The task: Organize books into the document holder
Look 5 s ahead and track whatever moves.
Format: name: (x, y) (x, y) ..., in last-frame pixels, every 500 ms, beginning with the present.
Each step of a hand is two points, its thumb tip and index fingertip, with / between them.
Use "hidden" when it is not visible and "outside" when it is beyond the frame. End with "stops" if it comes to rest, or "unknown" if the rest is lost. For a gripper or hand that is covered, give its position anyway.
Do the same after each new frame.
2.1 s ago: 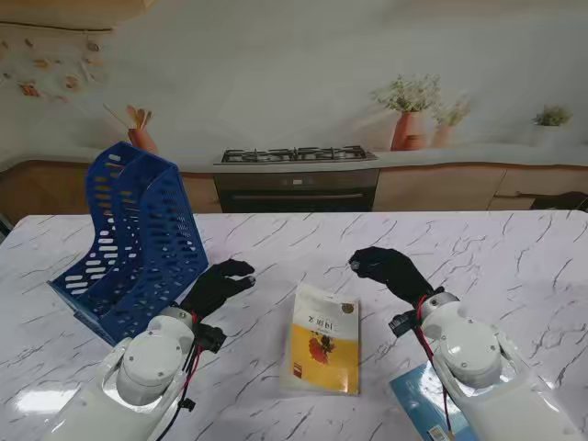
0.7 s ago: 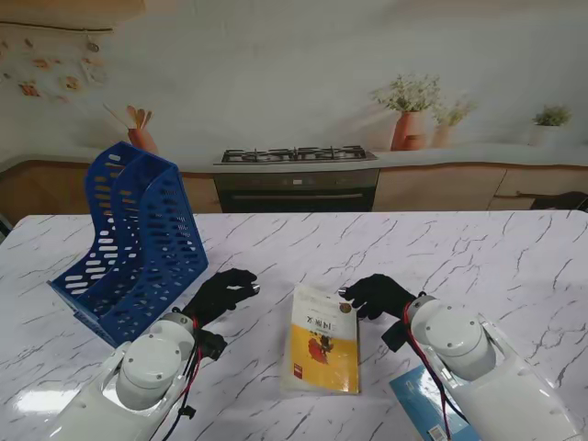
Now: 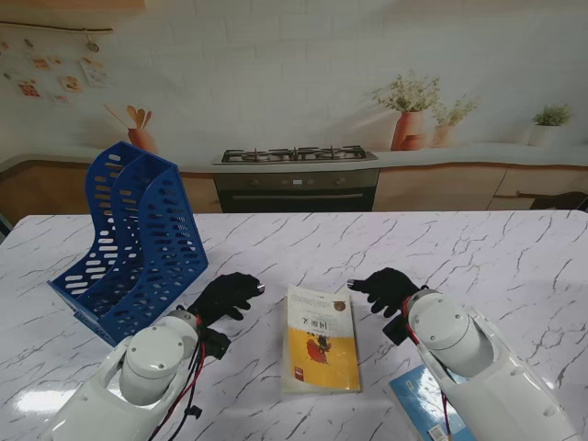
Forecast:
yellow and white book: (321, 340) (321, 340) (321, 340) (321, 341) (320, 341) (317, 341) (309, 339) (302, 342) (297, 347) (296, 346) (305, 330)
left robot hand: (264, 288)/(259, 282) (280, 289)/(275, 293) (288, 289)/(277, 304) (290, 292)/(280, 308) (289, 293)/(281, 310) (289, 294)/(281, 310) (289, 297)/(279, 311) (287, 301)/(278, 308) (286, 305)/(278, 296) (286, 305)/(278, 291) (287, 290)/(279, 272)
right robot hand: (348, 283)/(365, 292) (341, 289)/(358, 305) (335, 286)/(353, 302) (331, 284)/(347, 302) (331, 283)/(346, 299) (331, 285)/(348, 298) (331, 286)/(339, 297) (329, 291)/(337, 302) (327, 299)/(338, 308) (324, 305)/(330, 292) (324, 285)/(324, 271)

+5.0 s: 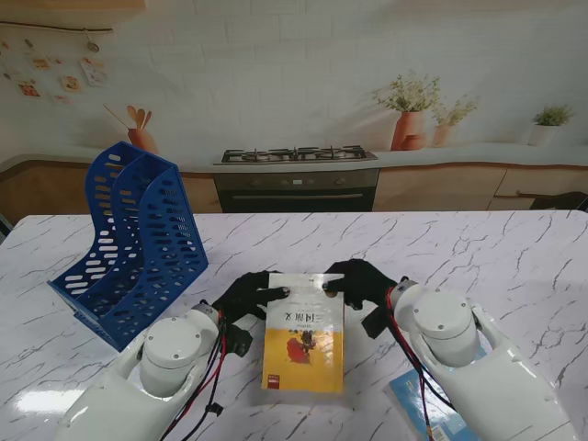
yellow and white book: (304, 332) (316, 304) (321, 294) (323, 286) (326, 279) (322, 276) (310, 274) (293, 275) (247, 256) (193, 243) (129, 251)
left robot hand: (288, 291)/(279, 274) (271, 264)/(267, 238) (295, 233)/(279, 203) (305, 240)/(310, 212) (303, 249)/(304, 222) (300, 251)/(299, 223) (293, 248)/(292, 220) (284, 249)/(281, 219) (240, 231)/(237, 201) (186, 219)/(176, 187) (119, 228)/(104, 199)
right robot hand: (323, 287)/(324, 273) (329, 256)/(327, 242) (327, 245)/(324, 230) (326, 237)/(322, 222) (326, 231)/(322, 215) (324, 228)/(322, 211) (326, 223)/(324, 205) (346, 212)/(342, 194) (359, 233)/(353, 219) stops

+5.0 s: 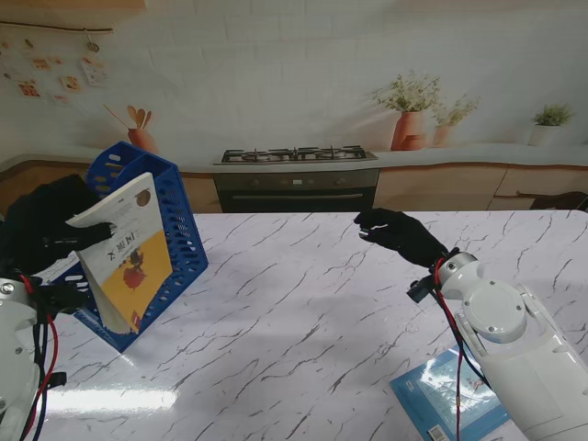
yellow and white book: (125, 252) (82, 252) (76, 242) (84, 239) (95, 240) (103, 237) (107, 238) (112, 240) (122, 257) (126, 273) (124, 277)
left robot hand: (115, 229)/(100, 199) (76, 227)/(59, 197) (68, 216)/(48, 184) (71, 213)/(53, 184) (83, 215)/(67, 187) (92, 215)/(75, 189) (96, 215)/(81, 191) (102, 218)/(87, 196) (113, 235)/(101, 215) (118, 250)/(105, 232) (117, 251)/(107, 234)
right robot hand: (359, 234)/(354, 220) (358, 235)/(353, 221) (361, 234)/(356, 221) (363, 234)/(357, 220) (364, 234)/(358, 222) (364, 234)/(358, 222) (364, 234)/(359, 223) (365, 234)/(360, 223) (367, 232)/(363, 222) (373, 231)/(369, 221) (374, 233)/(369, 222)

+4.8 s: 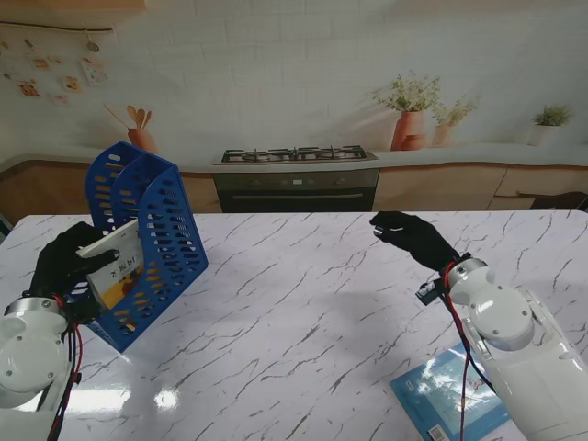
yellow and white book: (126, 277) (120, 277) (115, 275) stops
light blue book: (454, 396) (454, 396) (454, 396) (454, 396) (454, 396) (454, 396) (454, 396) (454, 397) (450, 384) (418, 357) (383, 339)
left robot hand: (119, 254)/(105, 235) (116, 243)/(109, 226) (119, 218)/(106, 190) (195, 205)/(187, 172) (252, 220)/(249, 188) (267, 255)/(270, 232) (267, 262)/(270, 240) (269, 266)/(272, 245) (271, 266)/(275, 247) (271, 267)/(274, 249) (269, 269)/(272, 252)
right robot hand: (374, 232)/(369, 221) (374, 233)/(369, 222) (374, 232)/(369, 222) (379, 234)/(374, 223) (387, 243)/(380, 235) (395, 268)/(391, 266) (413, 327)/(419, 341) (425, 381)/(436, 412) (417, 369)/(426, 397) (380, 334)/(386, 359) (340, 305)/(341, 325)

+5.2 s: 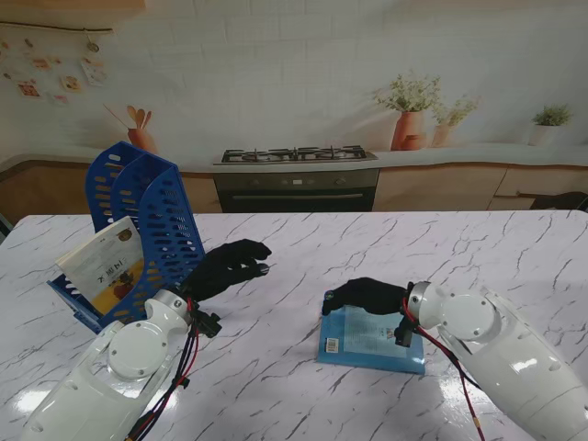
light blue book: (371, 333) (371, 333) (368, 338) (357, 350) (352, 355) (351, 357) (349, 362) (350, 360) (349, 348) (338, 340) (335, 342)
left robot hand: (268, 269)/(271, 253) (268, 271)/(271, 256) (272, 278)/(275, 264) (285, 304)/(284, 299) (304, 340)/(295, 348) (311, 343)/(302, 349) (313, 340)/(306, 350) (313, 355)/(304, 373) (317, 337)/(307, 349) (310, 320)/(302, 331) (300, 310)/(293, 318)
right robot hand: (325, 295)/(324, 313) (377, 282)/(381, 296) (392, 298)/(398, 315) (389, 315)/(396, 334) (384, 320)/(390, 339) (379, 320)/(385, 340) (375, 321)/(380, 341) (377, 319)/(382, 339) (374, 323)/(380, 345) (365, 323)/(372, 345) (369, 319)/(378, 331)

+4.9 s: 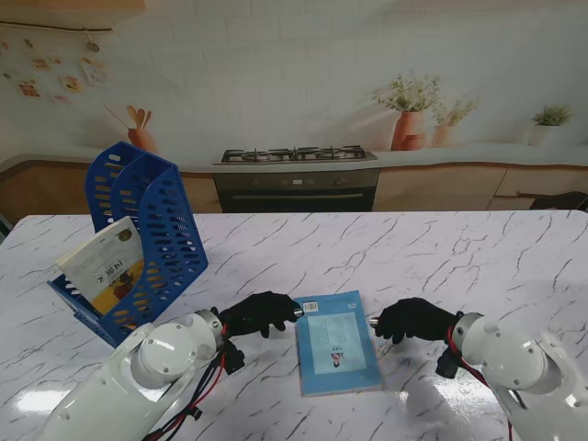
light blue book: (335, 342) (335, 342) (336, 342) (336, 342) (335, 341) (330, 336) (329, 322) (329, 296) (332, 278) (333, 255) (344, 255)
left robot hand: (302, 311)/(295, 321) (289, 304)/(284, 308) (295, 298)/(287, 309) (302, 297)/(293, 310) (303, 295)/(298, 315) (311, 310)/(301, 296) (310, 302)/(295, 277) (309, 279)/(291, 251) (315, 257)/(300, 231) (322, 236)/(304, 220) (326, 235)/(308, 220)
right robot hand: (369, 322)/(378, 335) (367, 305)/(381, 311) (347, 301)/(365, 312) (345, 301)/(362, 312) (342, 299)/(358, 310) (338, 300)/(352, 308) (347, 295)/(361, 306) (346, 281)/(360, 289) (345, 271)/(362, 284) (354, 261)/(359, 275) (360, 249)/(372, 265)

